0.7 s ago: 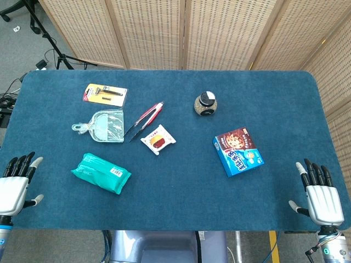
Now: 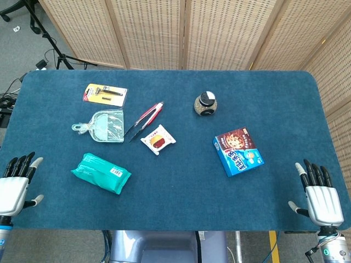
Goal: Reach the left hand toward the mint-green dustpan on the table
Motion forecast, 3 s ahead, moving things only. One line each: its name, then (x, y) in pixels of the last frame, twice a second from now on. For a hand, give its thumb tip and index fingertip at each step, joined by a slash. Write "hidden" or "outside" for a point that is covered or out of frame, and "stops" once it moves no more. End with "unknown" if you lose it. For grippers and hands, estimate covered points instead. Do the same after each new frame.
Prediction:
left robot hand: (42, 196)/(42, 158) (43, 191)/(41, 155) (42, 171)/(42, 142) (49, 157)/(58, 134) (61, 146)/(72, 128) (71, 145)/(80, 128) (79, 143)/(87, 127)

